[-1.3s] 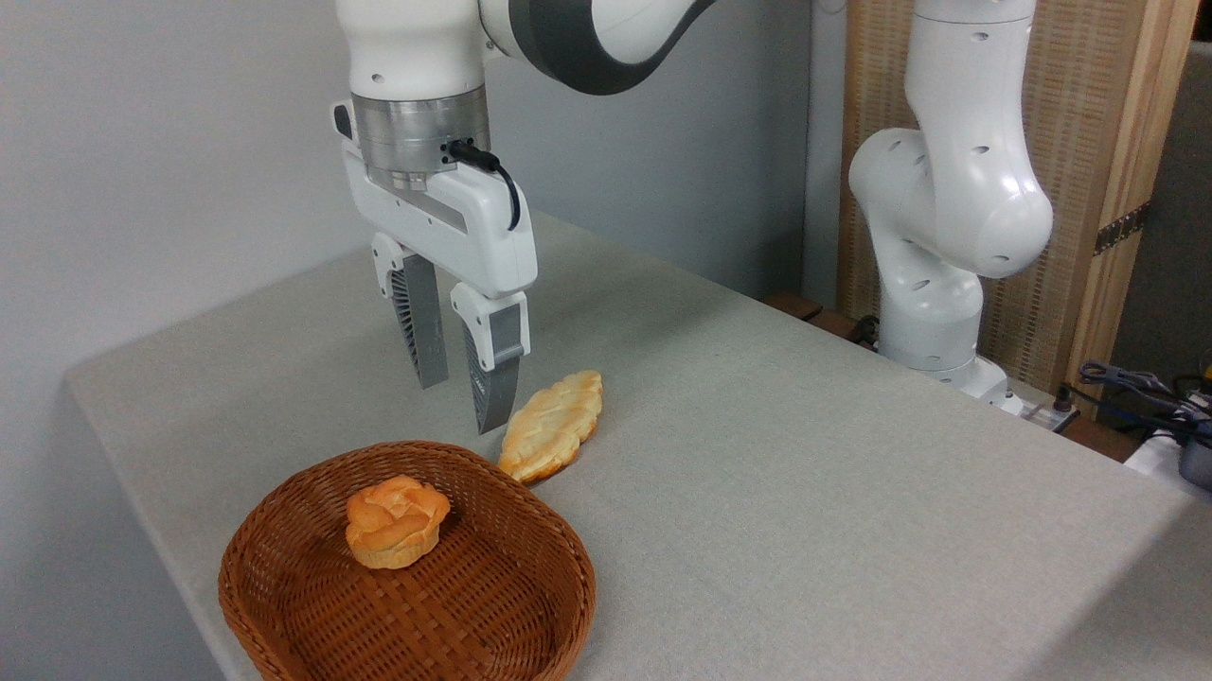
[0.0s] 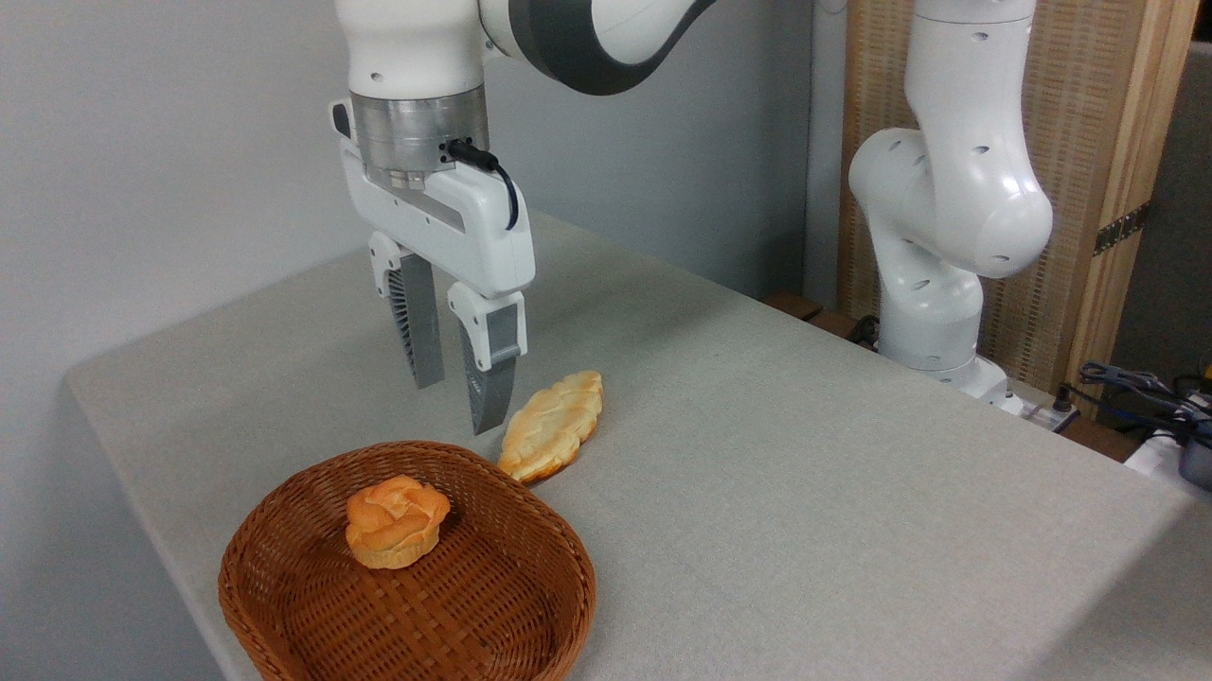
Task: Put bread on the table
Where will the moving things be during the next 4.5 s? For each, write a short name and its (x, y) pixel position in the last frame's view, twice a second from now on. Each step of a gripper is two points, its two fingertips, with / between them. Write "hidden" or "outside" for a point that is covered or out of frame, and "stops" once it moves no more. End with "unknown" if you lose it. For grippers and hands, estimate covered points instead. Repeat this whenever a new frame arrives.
round orange bread bun: (396, 522) (396, 522) (394, 519) (390, 510) (386, 506) (382, 508) (389, 477) (454, 418) (595, 452) (691, 594)
robot gripper: (428, 384)/(487, 431) (380, 447)/(435, 497) (380, 490)/(434, 537) (384, 501)/(436, 546) (386, 502)/(428, 538) (385, 498)/(414, 523) (389, 462)/(418, 486) (454, 401)/(483, 426) (585, 411)/(604, 424) (561, 414)/(579, 429)

